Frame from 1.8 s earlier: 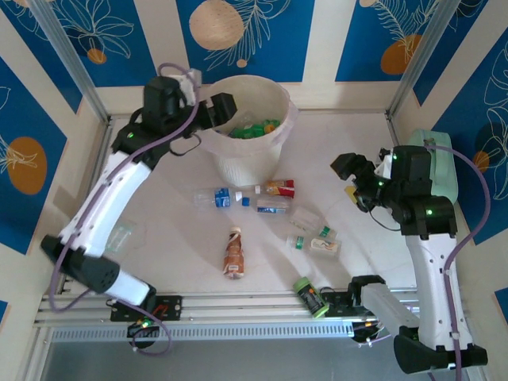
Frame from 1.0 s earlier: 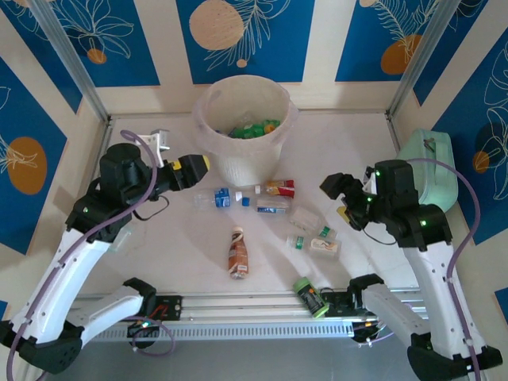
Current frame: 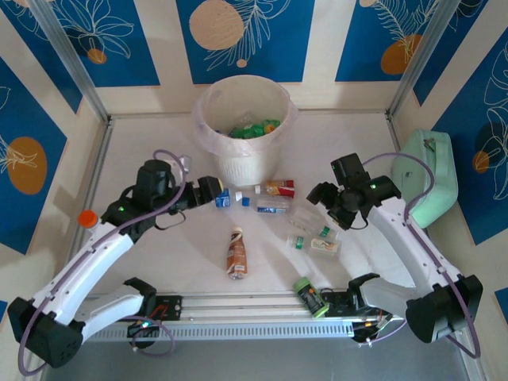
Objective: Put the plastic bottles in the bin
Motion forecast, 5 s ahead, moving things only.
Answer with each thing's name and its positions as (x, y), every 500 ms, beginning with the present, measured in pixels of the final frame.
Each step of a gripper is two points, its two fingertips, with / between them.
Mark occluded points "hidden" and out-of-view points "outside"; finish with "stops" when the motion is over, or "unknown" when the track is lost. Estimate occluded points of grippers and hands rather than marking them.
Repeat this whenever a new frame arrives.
brown drink bottle: (237, 255) (237, 255) (238, 254) (238, 254) (238, 251) (248, 231) (256, 183) (245, 132) (240, 106) (238, 121) (238, 122)
robot's left gripper: (194, 190)/(214, 185) (215, 227)/(240, 227) (217, 239)/(242, 242) (218, 248)/(239, 251) (223, 250)/(238, 253) (233, 227)/(247, 231) (239, 184)/(254, 190) (223, 107)/(240, 106) (219, 107)/(239, 103) (212, 110)/(235, 105) (207, 153)/(225, 150)
robot's right gripper: (319, 199)/(338, 217) (313, 197)/(334, 213) (310, 196)/(330, 211) (309, 195)/(329, 210) (308, 193)/(328, 208) (296, 180)/(316, 194) (309, 165)/(327, 180) (327, 186)/(343, 204) (324, 189)/(341, 207) (318, 194)/(339, 211) (320, 221)/(341, 238)

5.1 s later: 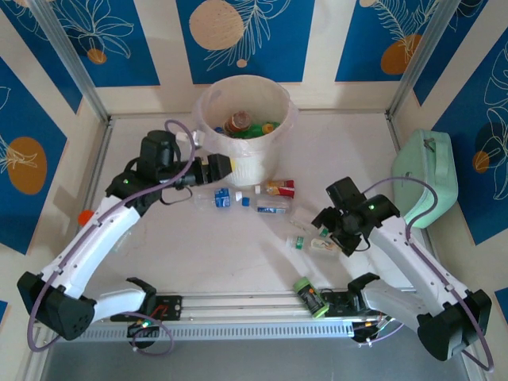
clear bottle with picture label: (315, 244) (316, 244) (316, 243) (316, 242) (316, 240) (303, 221) (275, 193) (261, 186) (256, 181) (252, 173) (245, 139)
robot's left gripper: (210, 167)/(227, 164) (216, 192)/(233, 190) (227, 198)/(244, 199) (228, 200)/(245, 200) (227, 200)/(245, 201) (229, 199)/(249, 200) (245, 190)/(264, 191) (252, 183)/(267, 185) (250, 179)/(262, 182) (240, 172)/(254, 172) (238, 140)/(245, 133)
robot's right gripper: (324, 225)/(343, 243) (325, 234)/(338, 256) (326, 231)/(336, 253) (326, 231)/(336, 253) (327, 234)/(337, 250) (314, 204)/(326, 216) (274, 165)/(290, 170) (258, 165)/(275, 168) (255, 162)/(279, 166) (278, 163)/(300, 169) (255, 173)/(270, 176)

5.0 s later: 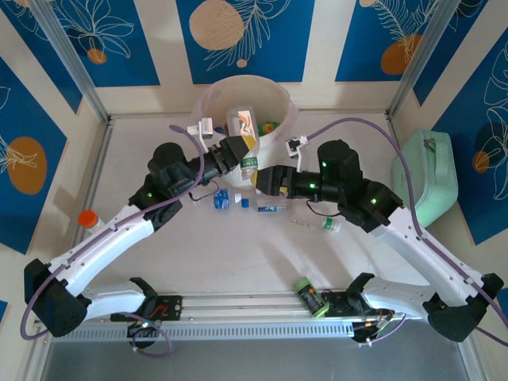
brown drink bottle: (237, 123) (237, 123) (237, 123) (234, 123) (225, 122) (217, 121) stops
clear bottle with picture label: (245, 139) (245, 134) (249, 122) (253, 107) (247, 112) (243, 116) stops
robot's left gripper: (238, 141)/(245, 134) (241, 136)/(244, 127) (237, 136)/(240, 123) (172, 137)/(194, 124) (169, 164)/(193, 154) (168, 173)/(191, 163) (172, 182)/(193, 172) (175, 187)/(194, 177) (182, 185)/(200, 177) (187, 184)/(204, 176) (188, 186)/(205, 178)
robot's right gripper: (255, 173)/(271, 176) (245, 164)/(258, 166) (246, 161)/(254, 162) (257, 122)/(267, 125) (262, 113)/(280, 118) (278, 127)/(302, 131) (311, 192)/(334, 203) (340, 208)/(351, 228) (336, 210)/(342, 231) (331, 211)/(335, 229) (334, 214)/(337, 225)

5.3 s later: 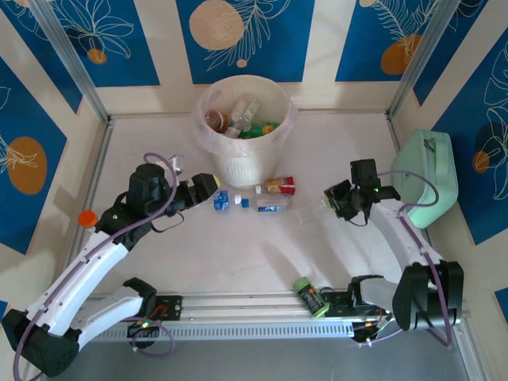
clear bottle with green neck band: (317, 208) (280, 189) (272, 187) (270, 187) (249, 149) (228, 111) (230, 111) (238, 120) (245, 128) stops
robot's left gripper: (191, 187)/(208, 179) (229, 176)/(247, 173) (249, 181)/(267, 185) (252, 185)/(267, 188) (252, 184)/(264, 187) (212, 128)/(227, 129) (214, 99)/(230, 99) (202, 104)/(226, 105) (196, 106)/(222, 106) (177, 161)/(200, 158) (181, 175)/(202, 172)
robot's right gripper: (332, 196)/(337, 206) (294, 160)/(303, 165) (280, 157)/(289, 161) (275, 157)/(284, 160) (271, 155)/(288, 162) (322, 145)/(337, 161) (309, 195)/(327, 207) (308, 195)/(325, 208) (308, 180)/(324, 196) (299, 183)/(312, 202) (295, 187)/(302, 198)

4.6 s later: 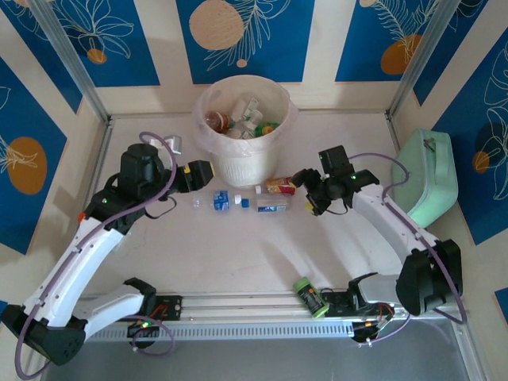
bottle with red and gold label: (277, 187) (277, 187) (277, 187) (279, 188) (280, 189) (279, 187) (276, 180) (274, 174) (270, 168) (267, 166) (265, 161)
robot's left gripper: (179, 169)/(201, 166) (181, 176)/(202, 173) (183, 180)/(203, 176) (185, 181)/(204, 176) (184, 180)/(203, 176) (185, 181)/(204, 176) (198, 178)/(217, 174) (239, 178)/(256, 176) (257, 160)/(266, 153) (264, 160)/(268, 154) (265, 160)/(268, 155)
robot's right gripper: (297, 183)/(310, 202) (295, 185)/(302, 197) (292, 170)/(300, 187) (289, 173)/(297, 191) (289, 177)/(295, 190) (295, 172)/(300, 185) (297, 169)/(305, 180) (296, 158)/(304, 166) (285, 151)/(292, 156) (283, 148)/(289, 153) (280, 148)/(286, 153)

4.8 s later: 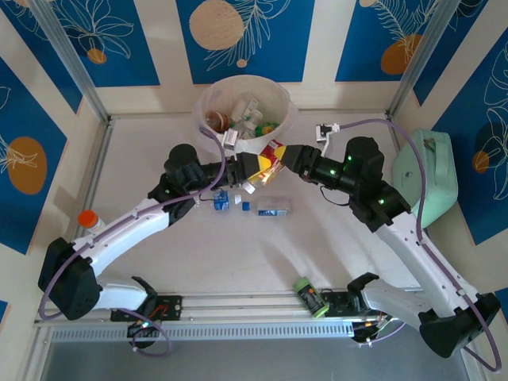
bottle with red and gold label: (266, 166) (263, 153) (260, 141) (241, 96) (233, 83) (234, 99) stops
robot's left gripper: (265, 160)/(268, 155) (265, 161)/(268, 156) (261, 162)/(266, 158) (221, 91)/(233, 88) (215, 90)/(229, 85) (206, 88)/(227, 81) (191, 90)/(216, 81) (180, 157)/(202, 150) (180, 178)/(200, 171) stops
robot's right gripper: (280, 148)/(286, 153) (285, 145)/(295, 156) (311, 144)/(322, 159) (312, 166)/(325, 183) (313, 173)/(326, 190) (314, 176)/(328, 193) (312, 177)/(326, 195) (290, 191)/(303, 212) (283, 194)/(293, 217) (280, 194)/(288, 217) (280, 195)/(286, 214)

